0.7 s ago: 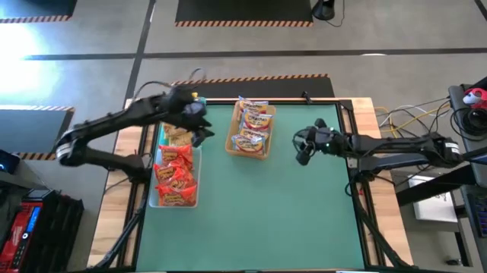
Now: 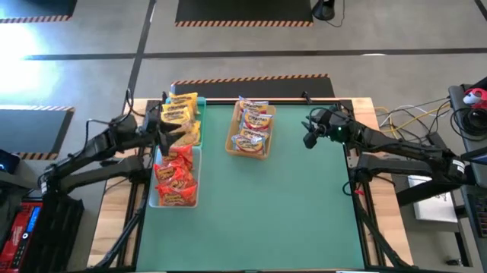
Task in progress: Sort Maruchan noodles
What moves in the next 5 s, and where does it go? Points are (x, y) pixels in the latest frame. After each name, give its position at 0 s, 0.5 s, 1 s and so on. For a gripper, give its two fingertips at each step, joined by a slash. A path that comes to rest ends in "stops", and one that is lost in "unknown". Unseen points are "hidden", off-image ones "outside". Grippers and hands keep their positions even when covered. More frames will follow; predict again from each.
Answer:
robot's left gripper: (183, 127)/(186, 133) (190, 131)/(192, 136) (192, 132)/(194, 137) (192, 135)/(195, 139) (192, 135)/(196, 140) (191, 134)/(194, 138) (186, 129)/(188, 134) stops
robot's right gripper: (302, 121)/(306, 117) (302, 121)/(306, 117) (302, 121)/(306, 117) (302, 121)/(306, 117) (302, 121)/(306, 117) (308, 117)/(312, 113) (317, 118)/(320, 114) (319, 126)/(322, 122) (317, 129)/(321, 125) stops

